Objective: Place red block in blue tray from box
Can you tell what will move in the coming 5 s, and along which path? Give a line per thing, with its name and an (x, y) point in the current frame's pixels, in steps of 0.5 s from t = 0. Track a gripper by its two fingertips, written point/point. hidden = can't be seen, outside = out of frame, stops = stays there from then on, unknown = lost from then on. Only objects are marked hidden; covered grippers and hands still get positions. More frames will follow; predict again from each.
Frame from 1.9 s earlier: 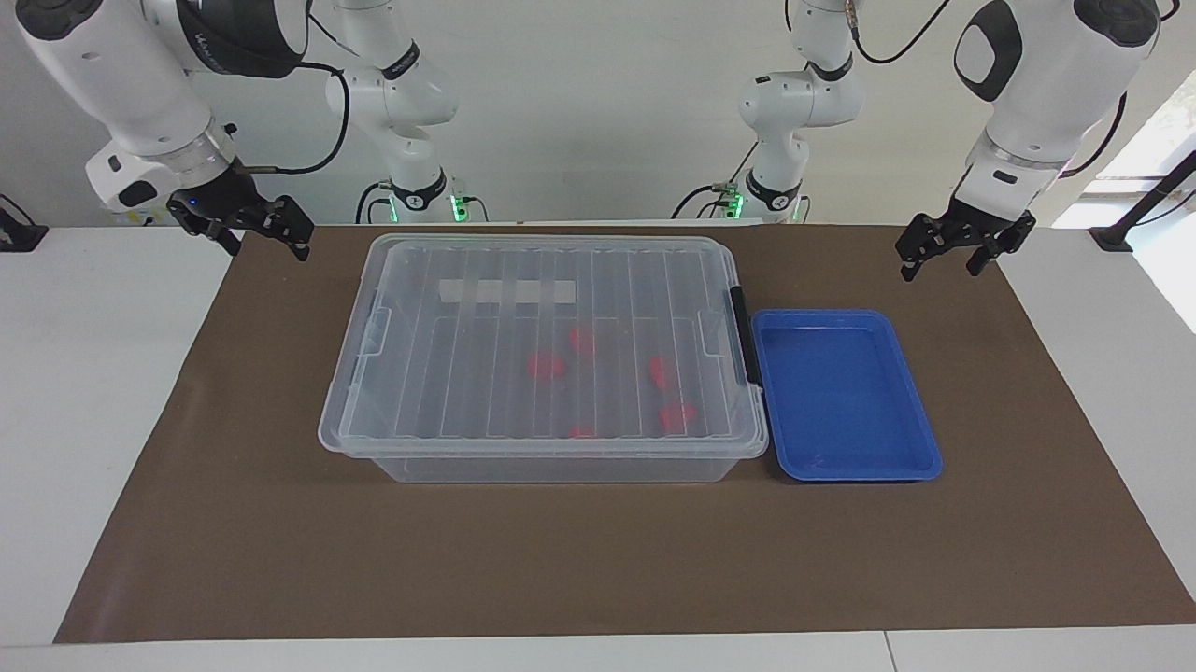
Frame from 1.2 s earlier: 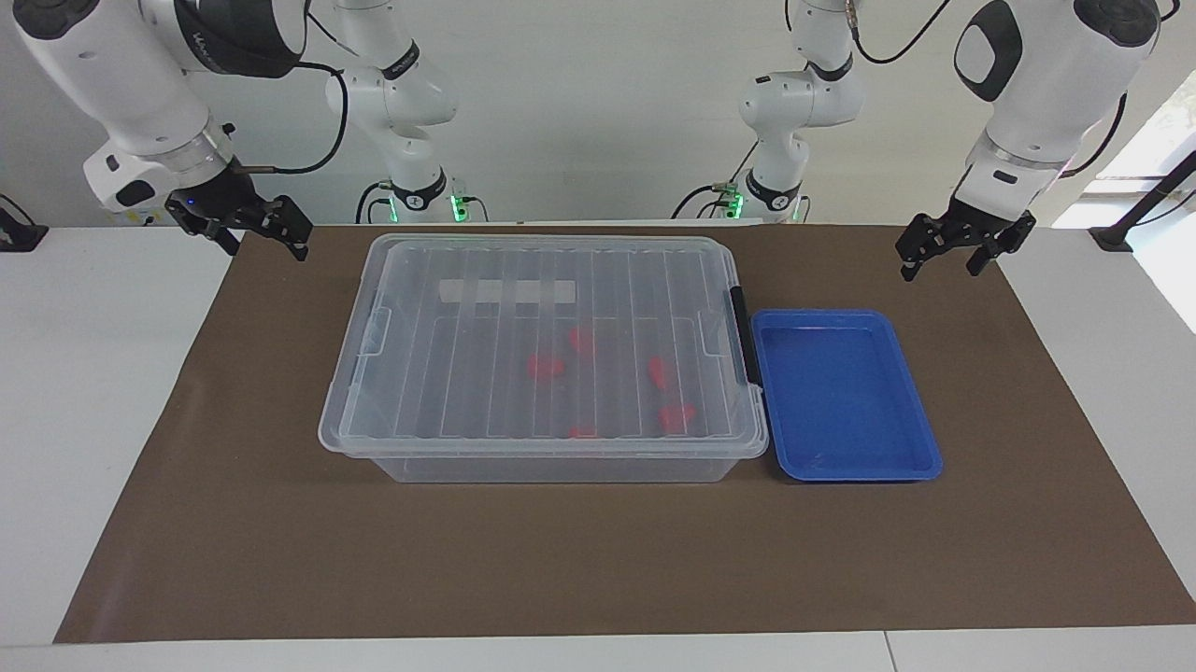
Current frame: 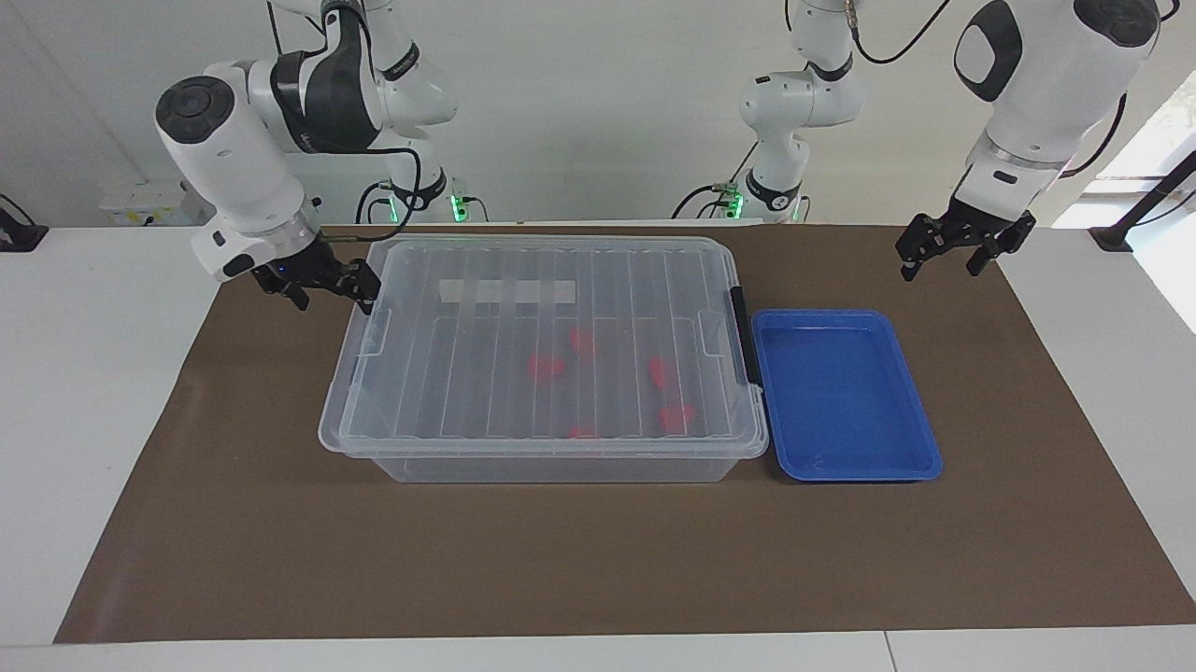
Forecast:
clear plastic box lid: (544, 345) (544, 345) (542, 345) (534, 345) (519, 345) (485, 343) (453, 343) (417, 342) (398, 342) stops
robot's left gripper: (913, 274)/(975, 267) (912, 274)/(973, 267) (912, 274)/(973, 267) (912, 274)/(973, 267) (912, 274)/(973, 267) (910, 274)/(971, 267) (865, 286)/(928, 283) (735, 310)/(792, 305) (681, 337)/(731, 323) (649, 356)/(694, 338) (643, 366)/(685, 347)
robot's right gripper: (306, 304)/(366, 308) (317, 320)/(375, 324) (324, 323)/(380, 327) (309, 324)/(365, 326) (282, 324)/(338, 323) (254, 324)/(311, 320) (225, 321)/(283, 315) (192, 319)/(252, 311) (175, 317)/(235, 308) (173, 317)/(234, 307) (165, 312)/(227, 302)

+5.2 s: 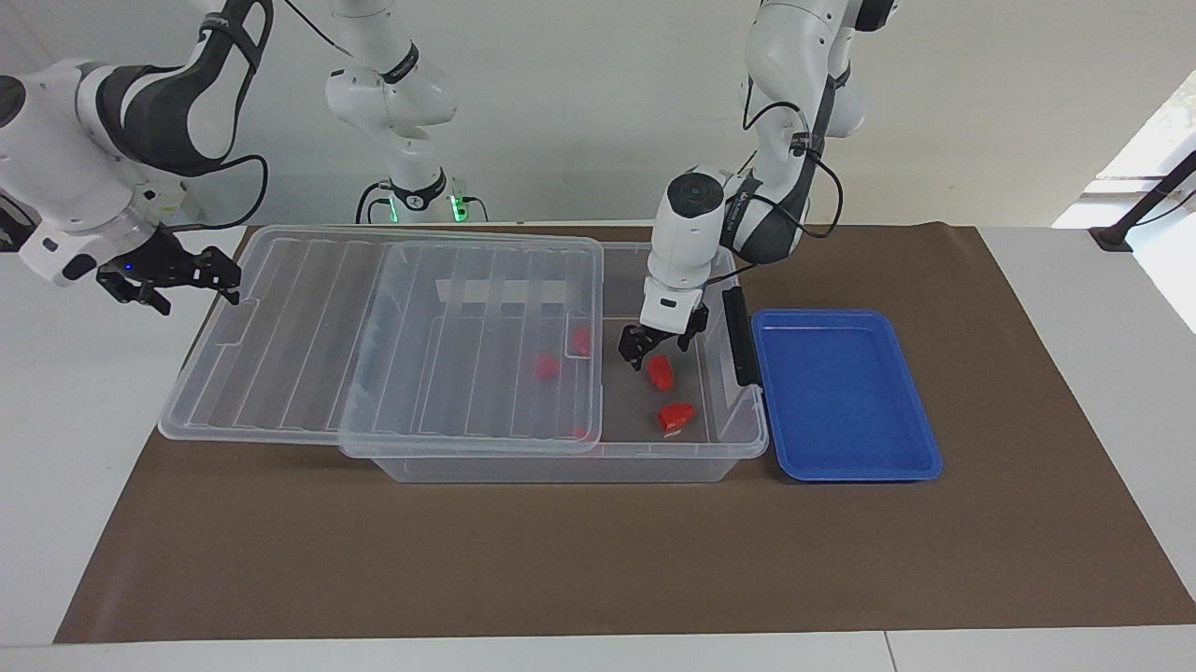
clear plastic box lid: (394, 342) (394, 342) (394, 342) (394, 342) (394, 342) (394, 342) (394, 342) (394, 342) (398, 342) (415, 342) (436, 344)
red block: (660, 371) (660, 371) (670, 370) (682, 340) (719, 312) (821, 320) (883, 337) (863, 376) (850, 402) stops
robot's left gripper: (638, 369)/(680, 350) (631, 371)/(670, 355) (655, 369)/(669, 363) (666, 339)/(681, 332) (703, 309)/(719, 302) (804, 312)/(823, 308) (873, 326)/(892, 324) (850, 370)/(868, 368) (839, 394)/(856, 393) (832, 397)/(854, 395) (840, 371)/(891, 366)
robot's right gripper: (168, 308)/(232, 299) (218, 290)/(285, 292) (236, 277)/(302, 281) (237, 277)/(304, 281) (237, 277)/(303, 281) (205, 280)/(268, 279) (155, 288)/(162, 289) (184, 317)/(185, 317) (207, 324)/(208, 324) (223, 329)/(224, 329) (243, 335)/(244, 335)

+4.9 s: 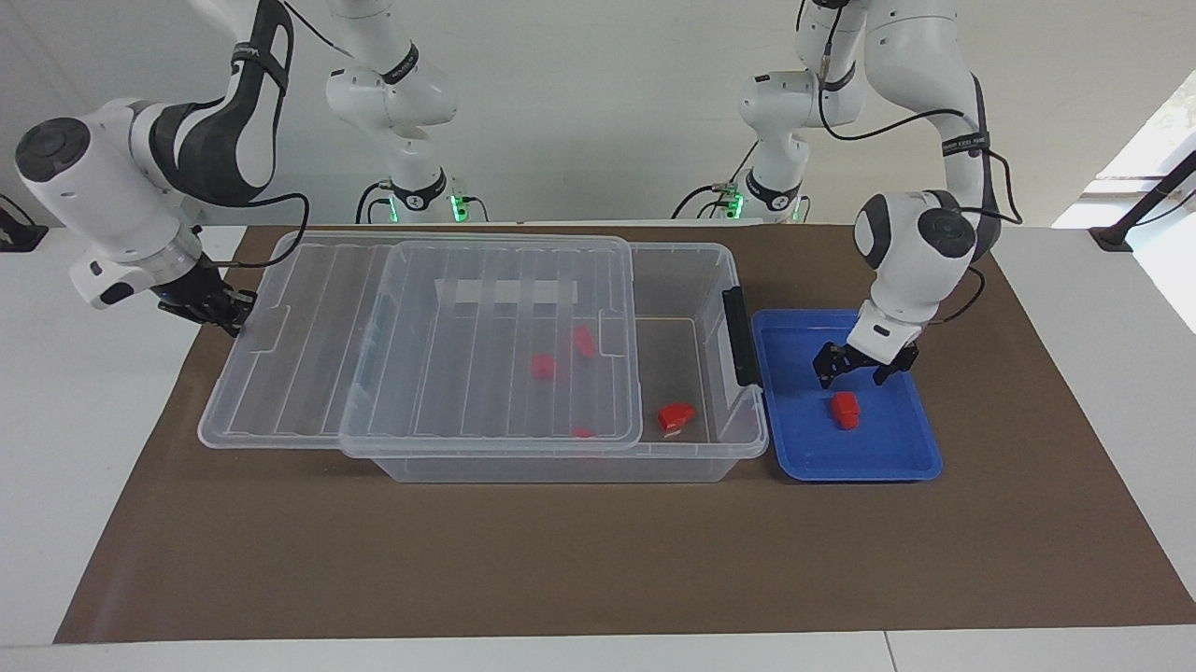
clear plastic box lid: (432, 343) (452, 345) (482, 345) (508, 345) (523, 345) (535, 345) stops
robot's left gripper: (831, 382)/(880, 377) (874, 330)/(930, 323) (907, 293)/(967, 285) (916, 268)/(975, 256) stops
robot's right gripper: (238, 332)/(238, 332) (258, 337)/(258, 337) (285, 341)/(286, 341) (310, 344)/(310, 344) (323, 347)/(324, 347) (327, 346)/(328, 346) (339, 346)/(340, 346) (319, 319)/(319, 319) (275, 277)/(287, 279) (235, 269)/(297, 276) (236, 272)/(303, 277)

